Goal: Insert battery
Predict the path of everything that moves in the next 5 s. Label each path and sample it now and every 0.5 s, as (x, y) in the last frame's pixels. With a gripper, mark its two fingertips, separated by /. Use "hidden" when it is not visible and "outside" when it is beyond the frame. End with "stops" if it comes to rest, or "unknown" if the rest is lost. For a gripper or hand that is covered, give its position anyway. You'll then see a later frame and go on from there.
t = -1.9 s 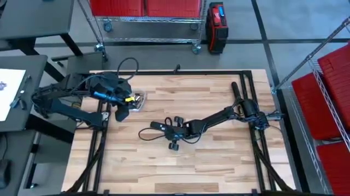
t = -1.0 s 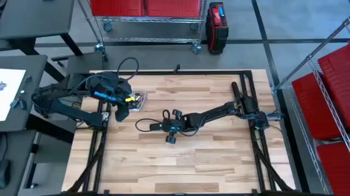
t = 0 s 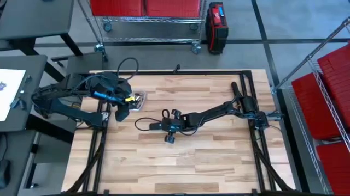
black battery cover: hidden hidden hidden (174, 125) (174, 125) (174, 125) (178, 130) (178, 131) (179, 133) (180, 132) (178, 123)
left gripper: (132, 105)/(131, 107) (135, 106)/(134, 108) (138, 108)/(137, 110) (143, 111)/(142, 113) (157, 118)/(157, 120) (171, 128)/(170, 131) (173, 128)/(172, 131) (174, 129)/(173, 132) (176, 133)/(175, 135) (178, 133)/(178, 135) (174, 122)/(173, 126)
right gripper: (171, 124)/(170, 130) (173, 123)/(174, 128) (175, 121)/(177, 127) (178, 119)/(182, 124) (189, 113)/(190, 114) (182, 121)/(183, 123) (179, 121)/(182, 123) (177, 127)/(180, 132) (177, 130)/(181, 134) (179, 130)/(181, 133) (178, 120)/(179, 122)

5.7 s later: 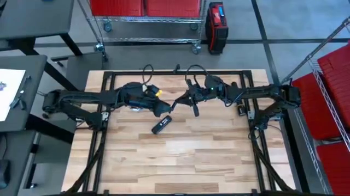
left gripper: (167, 105)/(164, 111) (174, 106)/(171, 112) (176, 108)/(173, 113) (176, 110)/(174, 112) (171, 109)/(170, 111) (166, 110)/(165, 113) (169, 117)/(167, 119) stops
right gripper: (174, 101)/(176, 103) (173, 106)/(174, 108) (174, 106)/(176, 107) (174, 104)/(176, 107) (188, 93)/(190, 98) (209, 80)/(207, 87) (210, 83)/(208, 90) stops

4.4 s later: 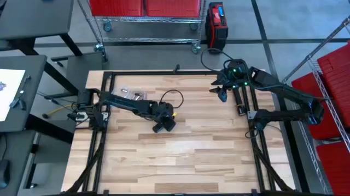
black remote control: (162, 124) (162, 124) (163, 124) (163, 124) (163, 124) (163, 124) (163, 124) (166, 122) (170, 120) stops
left gripper: (168, 119)/(167, 121) (168, 118)/(167, 120) (169, 118)/(167, 120) (169, 118)/(167, 120) (170, 119)/(168, 121) (170, 119)/(169, 121) (172, 118)/(170, 121) (169, 118)/(168, 120) (162, 119)/(161, 122) (159, 125)/(159, 128) (160, 125)/(160, 127)
right gripper: (211, 84)/(209, 90) (211, 84)/(209, 90) (211, 84)/(209, 91) (212, 86)/(209, 93) (211, 88)/(209, 95) (209, 90)/(208, 97) (203, 95)/(201, 101) (195, 101)/(193, 106) (187, 108)/(186, 112) (183, 114)/(183, 117) (179, 115)/(180, 118)

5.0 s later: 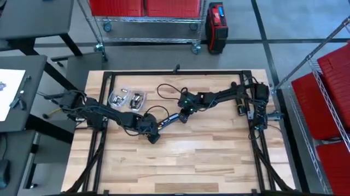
black battery cover: (174, 117) (173, 118) (172, 119) (171, 119) (171, 120) (170, 120) (168, 119) (168, 117) stops
right gripper: (179, 115)/(180, 118) (176, 118)/(177, 120) (175, 118)/(175, 120) (173, 118)/(174, 121) (172, 119)/(172, 121) (171, 119)/(171, 121) (168, 118)/(169, 121) (167, 117)/(168, 119) (167, 116)/(168, 118) (171, 109)/(171, 111) (175, 114)/(176, 117)

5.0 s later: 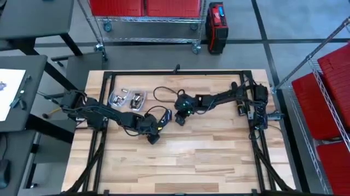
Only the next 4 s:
black battery cover: (167, 115) (166, 115) (166, 115) (165, 115) (165, 116) (165, 116) (165, 116) (163, 116) (160, 115)
right gripper: (175, 114)/(176, 117) (171, 117)/(172, 119) (168, 117)/(169, 119) (167, 117)/(168, 120) (167, 117)/(168, 119) (170, 116)/(170, 118) (171, 116)/(172, 118) (168, 117)/(169, 119) (165, 116)/(165, 118)

